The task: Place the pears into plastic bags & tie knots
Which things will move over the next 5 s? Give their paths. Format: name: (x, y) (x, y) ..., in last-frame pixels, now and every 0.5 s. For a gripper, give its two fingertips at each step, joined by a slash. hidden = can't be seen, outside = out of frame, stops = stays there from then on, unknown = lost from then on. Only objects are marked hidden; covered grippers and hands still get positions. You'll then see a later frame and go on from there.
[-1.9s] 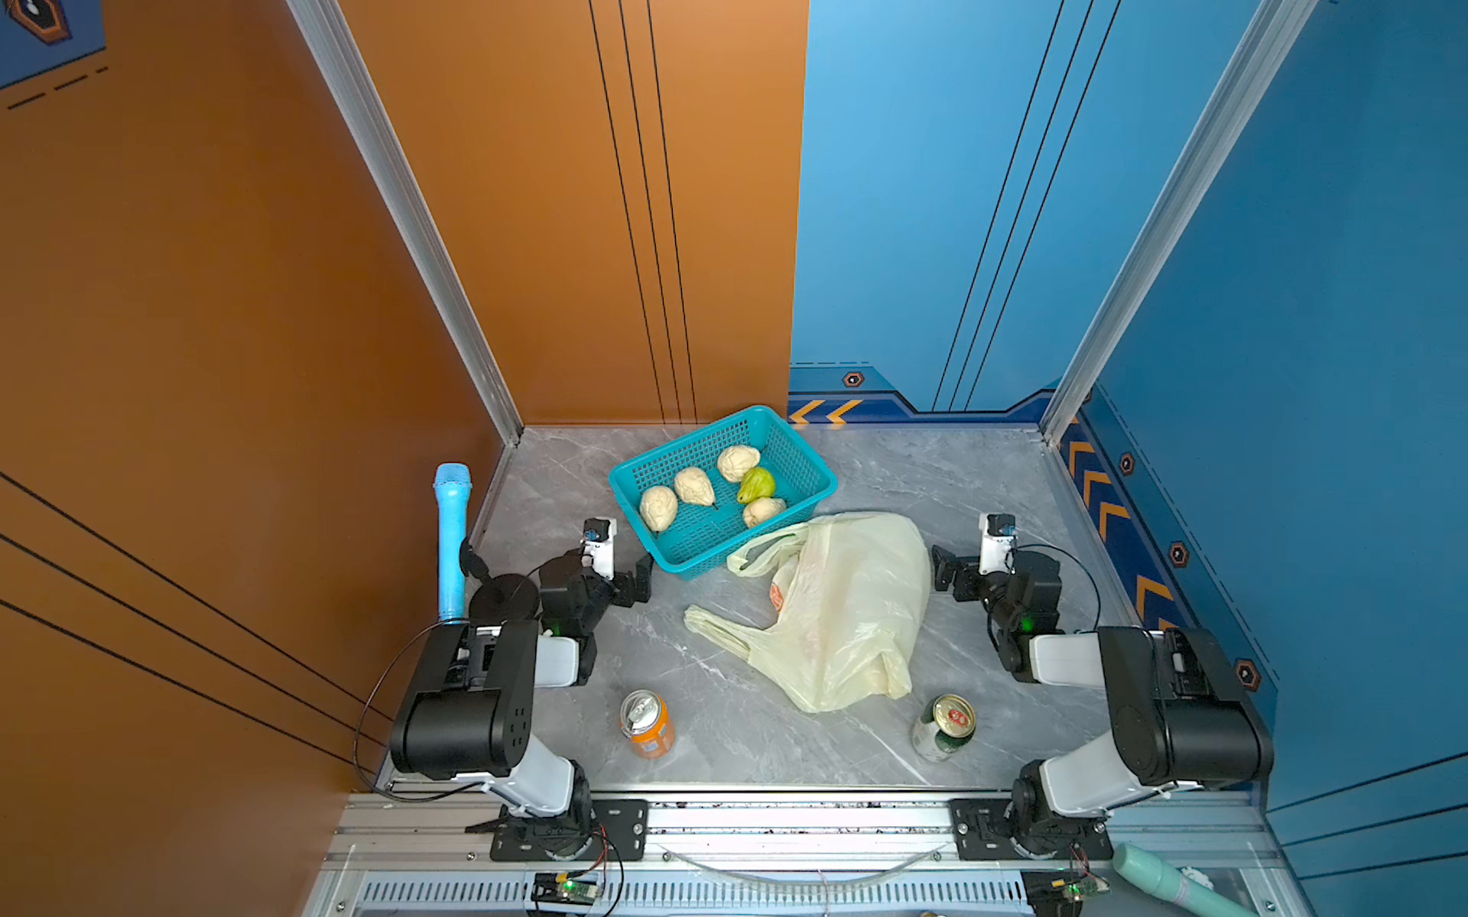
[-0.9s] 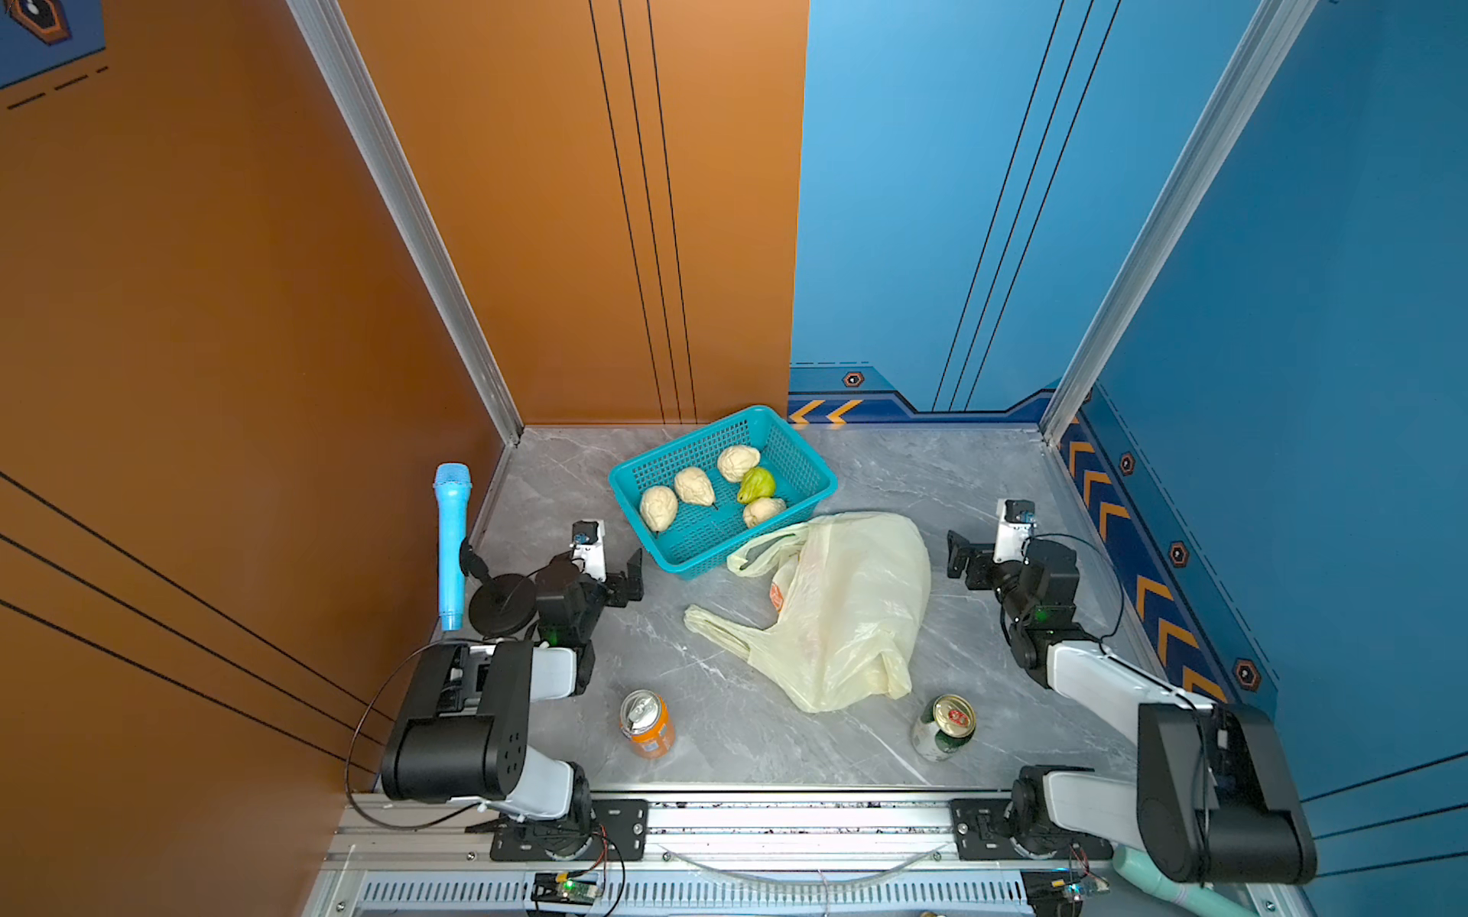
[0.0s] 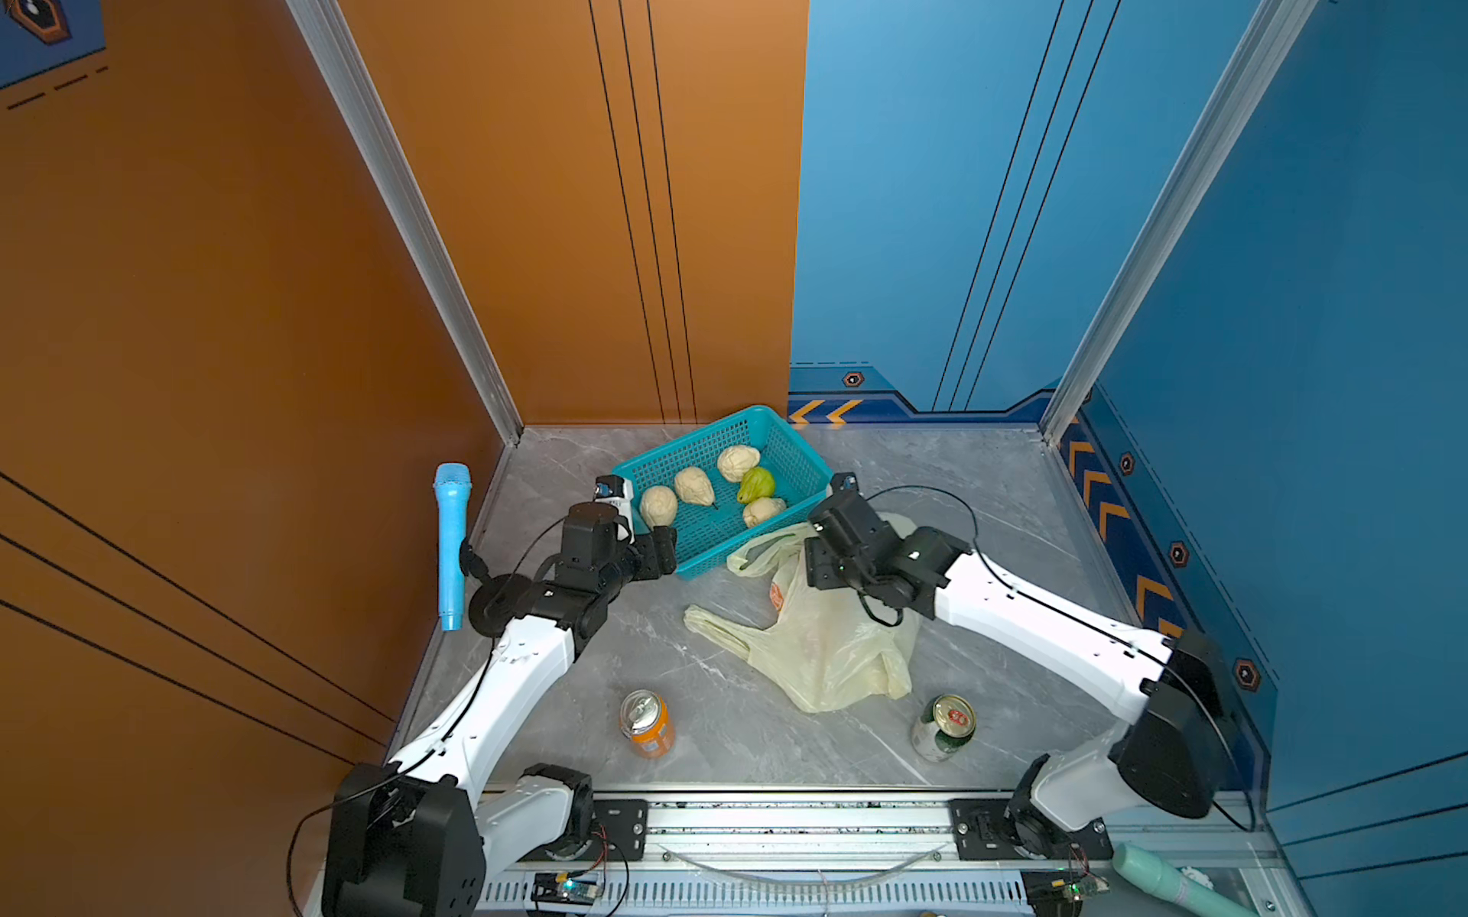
pale yellow plastic bag: (835, 610) (835, 610) (842, 612) (849, 614) (852, 590) (856, 568) (850, 565) (840, 560) (837, 558) (827, 568) (830, 585)
robot's left gripper: (628, 536)/(674, 532) (637, 555)/(682, 550) (638, 556)/(683, 551) (638, 556)/(683, 551) (637, 554)/(681, 549) (616, 529)/(658, 521) (697, 556)/(733, 550) (770, 577)/(799, 566) (774, 549)/(775, 549) (722, 549)/(723, 549) (749, 582)/(753, 582)
robot's right gripper: (812, 554)/(853, 550) (784, 563)/(819, 557) (798, 571)/(826, 564) (822, 572)/(852, 562) (844, 567)/(845, 567) (873, 508)/(875, 508) (871, 510)/(872, 511) (854, 504)/(854, 505) (875, 521)/(876, 522) (938, 544)/(939, 544) (902, 559)/(921, 563)

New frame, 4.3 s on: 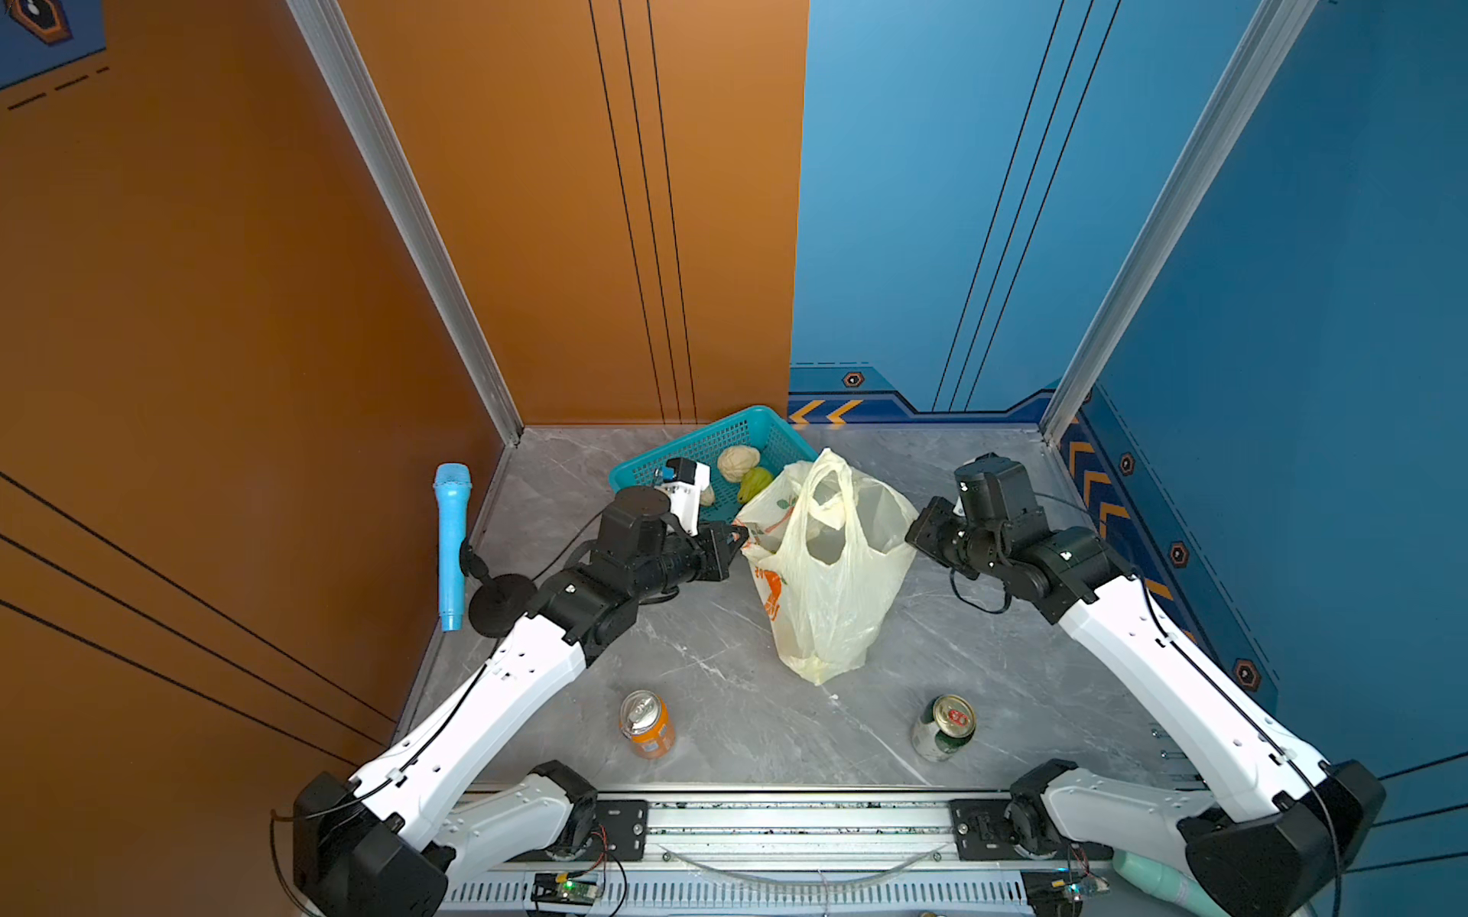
pale yellow plastic bag: (826, 562) (829, 578) (832, 595) (840, 601) (836, 589) (835, 581) (832, 586) (829, 591) (827, 585) (824, 579) (837, 576)
robot's left gripper: (747, 533)/(747, 533) (726, 582)/(727, 582) (758, 570)/(762, 571) (755, 548)/(788, 555) (797, 536)/(798, 536) (807, 534)/(808, 535) (783, 562)/(784, 562) (777, 568)/(778, 568) (778, 557)/(779, 557) (734, 531)/(736, 531) (777, 538)/(808, 540)
robot's right gripper: (913, 525)/(914, 526) (935, 555)/(937, 555) (871, 560)/(922, 561) (886, 555)/(903, 554) (870, 548)/(916, 540) (827, 517)/(848, 489) (908, 415)/(910, 415) (890, 457)/(928, 470) (865, 553)/(896, 558) (931, 568)/(933, 569) (904, 561)/(906, 562)

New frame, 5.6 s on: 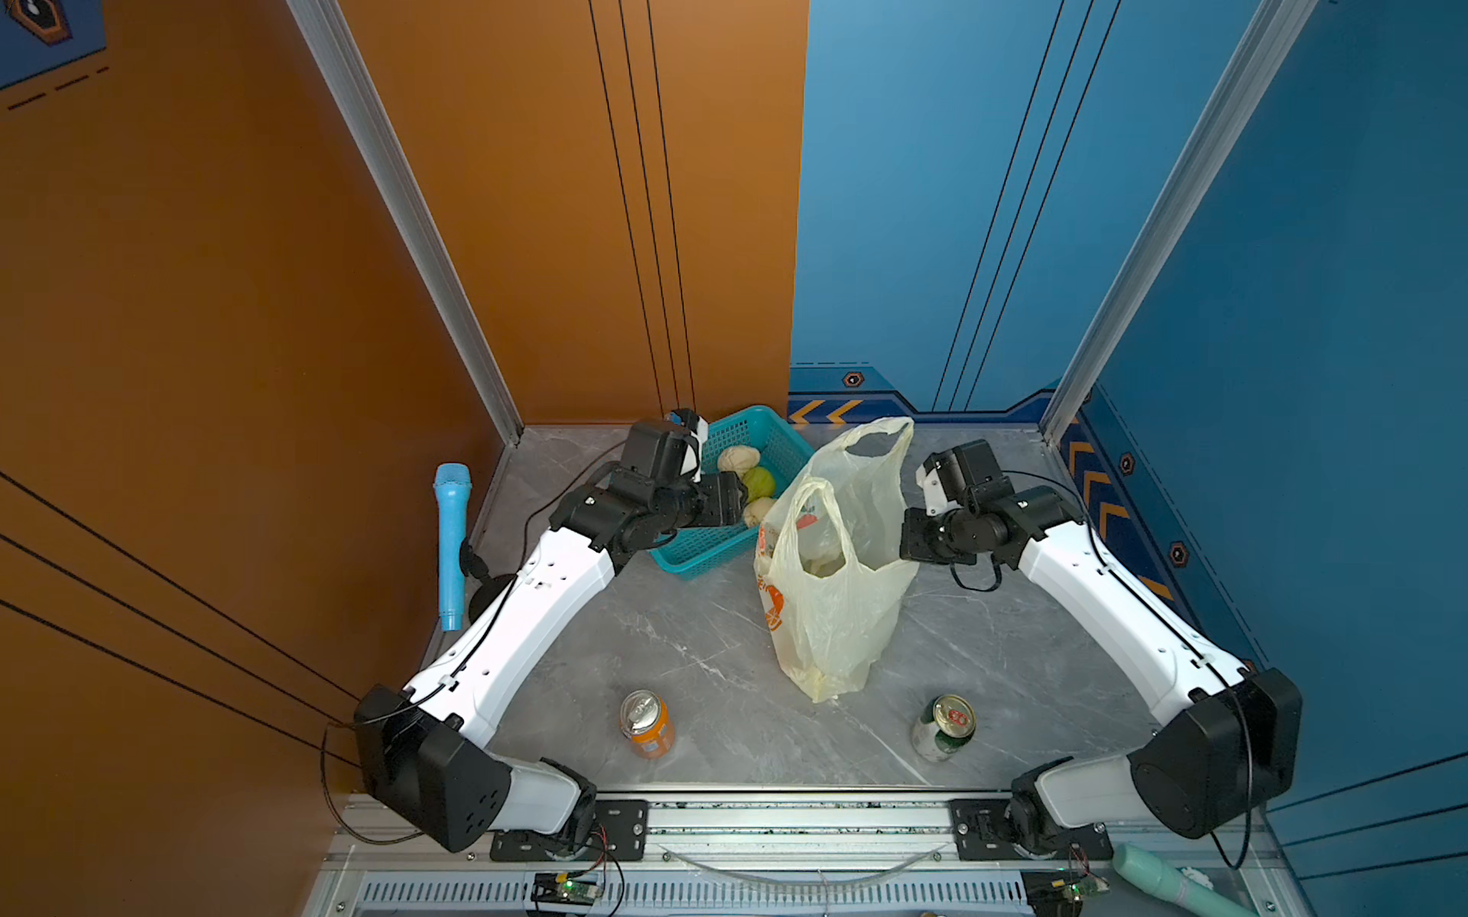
cream pear: hidden hidden (693, 486) hidden hidden hidden (844, 601) hidden hidden hidden hidden
cream pear: hidden (658, 511) (661, 511) (661, 511) (661, 511) (661, 511) (661, 511) (661, 512) (661, 513) (661, 514) (699, 491)
robot's left gripper: (704, 495)/(747, 494) (666, 496)/(708, 491) (675, 486)/(715, 478) (684, 492)/(710, 487) (708, 455)/(739, 452) (798, 485)/(825, 494) (818, 533)/(855, 557) (711, 471)/(755, 477) (640, 481)/(685, 482) (645, 501)/(690, 505) (654, 502)/(687, 505)

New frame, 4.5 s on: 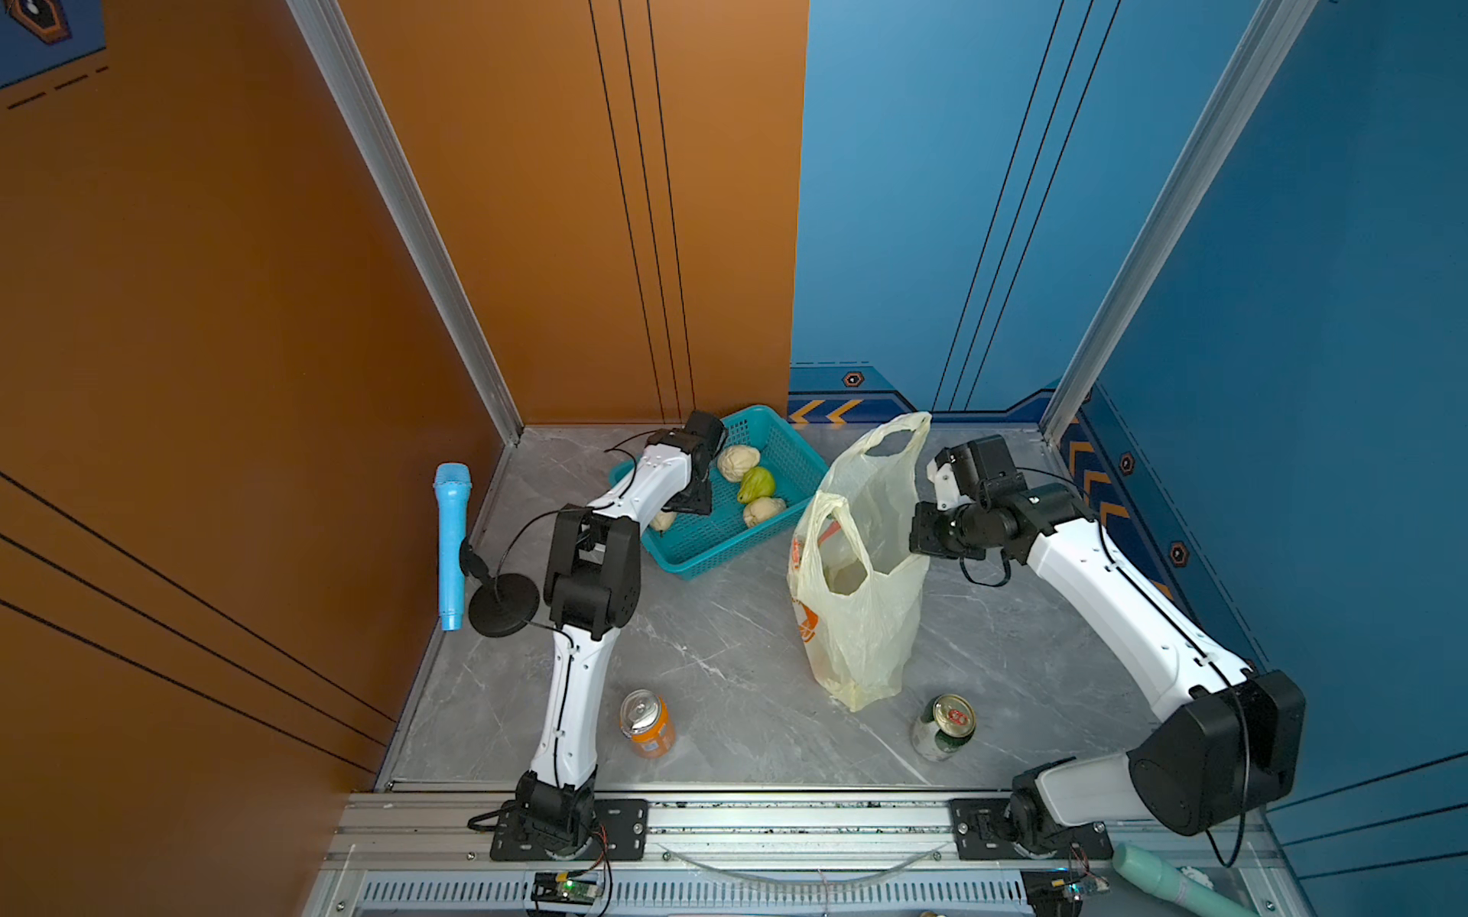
cream pear: (661, 514) (699, 491) (740, 470) (819, 468) hidden (851, 589) stops
green pear: (757, 484) (757, 484) (757, 484) hidden hidden hidden hidden (757, 484) hidden hidden (787, 458)
robot's left gripper: (645, 501)/(690, 505) (654, 502)/(687, 505) (718, 456)/(755, 458) (805, 480)/(841, 489) (830, 525)/(869, 541) (807, 485)/(857, 505) (717, 457)/(764, 460) (737, 474)/(775, 475) (744, 488)/(775, 491) (742, 461)/(772, 465) (767, 476)/(799, 484)

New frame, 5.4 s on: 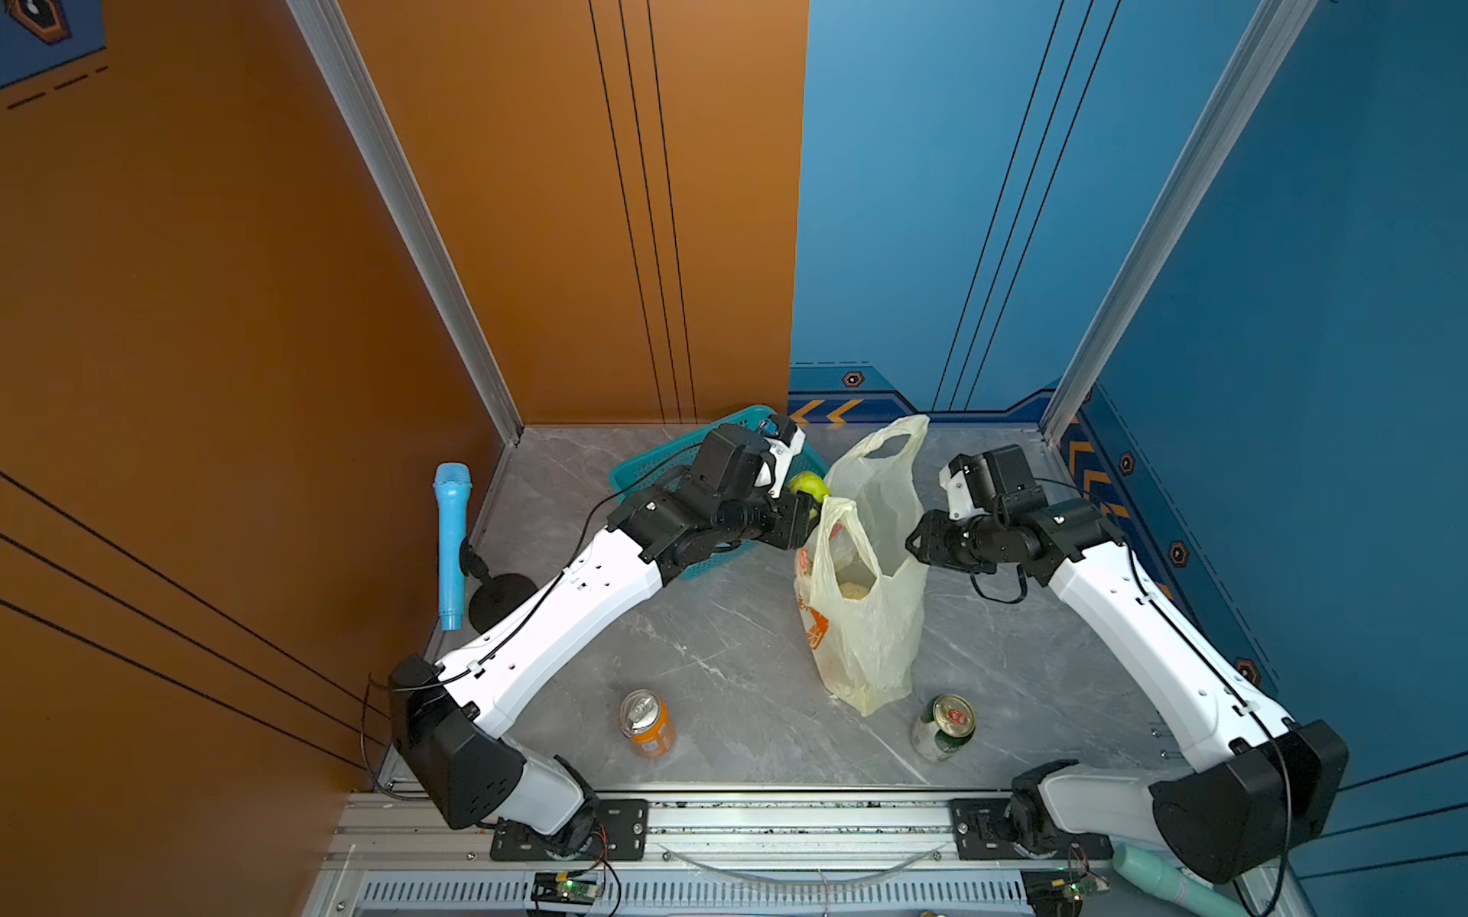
green pear: (805, 491) (832, 533) (867, 601) hidden hidden hidden hidden hidden hidden hidden hidden
cream pear: hidden hidden hidden hidden (757, 514) (755, 515) (748, 512) (754, 471) (773, 454) hidden hidden
robot's left gripper: (791, 503)/(823, 513) (812, 519)/(844, 531) (838, 569)/(886, 591) (774, 495)/(824, 508) (712, 497)/(758, 498) (734, 508)/(776, 511) (736, 516)/(765, 520) (732, 458)/(765, 463) (772, 487)/(809, 501) (826, 545)/(860, 565) (813, 508)/(859, 538)
robot's right gripper: (907, 545)/(930, 550) (922, 566)/(924, 566) (926, 568)/(927, 568) (930, 568)/(931, 569) (932, 567)/(933, 568) stops

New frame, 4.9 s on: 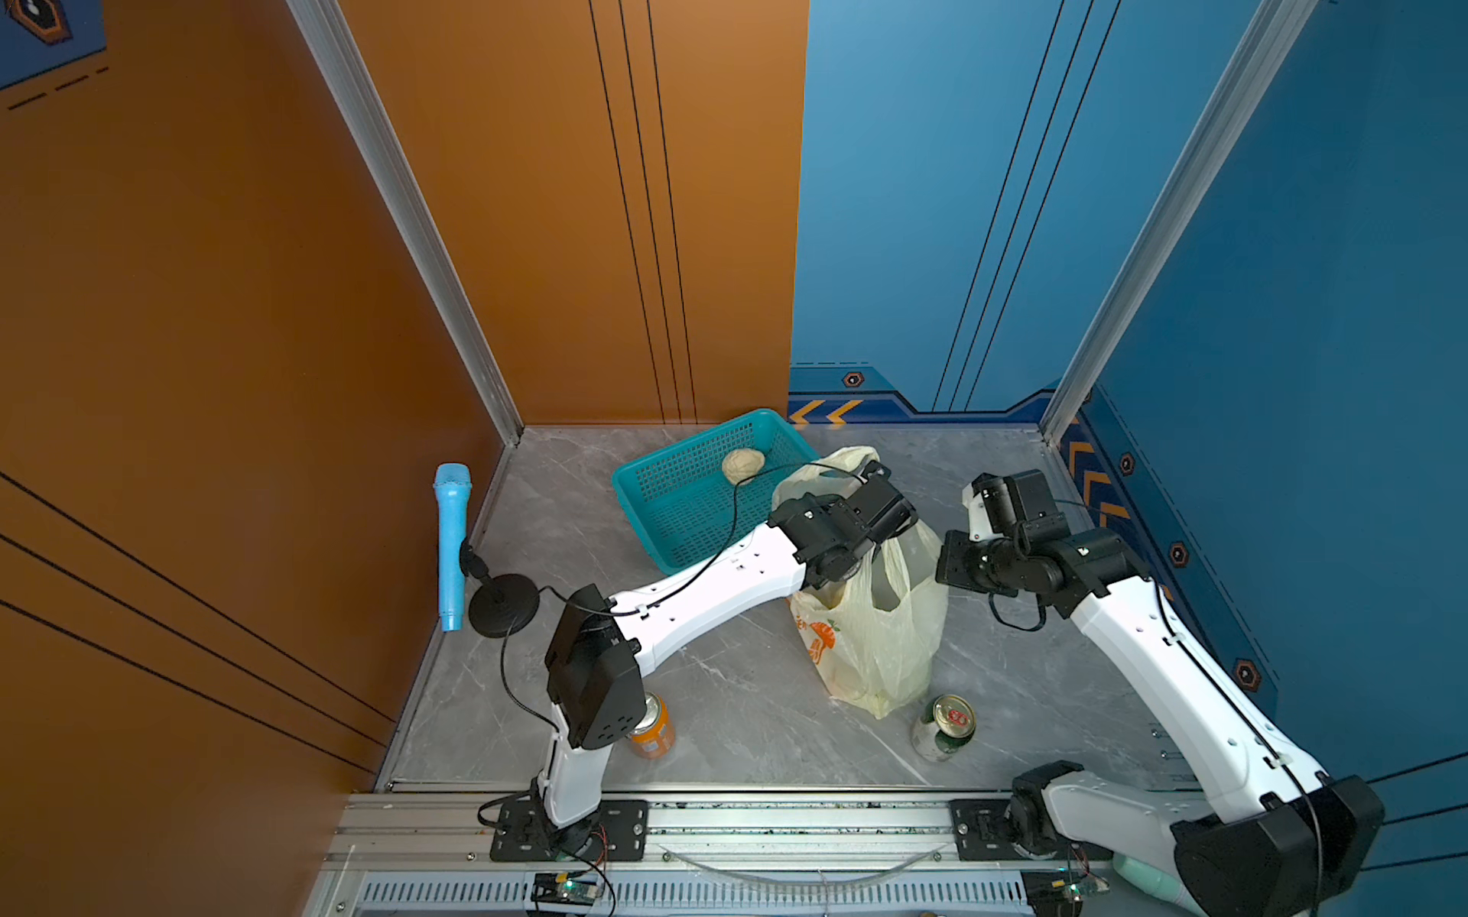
cream pear: (743, 465) hidden hidden (743, 465) (747, 464) (748, 425) (797, 468) (849, 532) (828, 580) stops
robot's left gripper: (810, 514)/(854, 543) (810, 482)/(864, 508) (721, 468)/(769, 474) (722, 450)/(764, 455) (732, 472)/(761, 477) (726, 439)/(758, 445) (771, 478)/(808, 488) (816, 544)/(858, 560) (807, 521)/(862, 537) (832, 511)/(889, 531) (883, 516)/(894, 520)

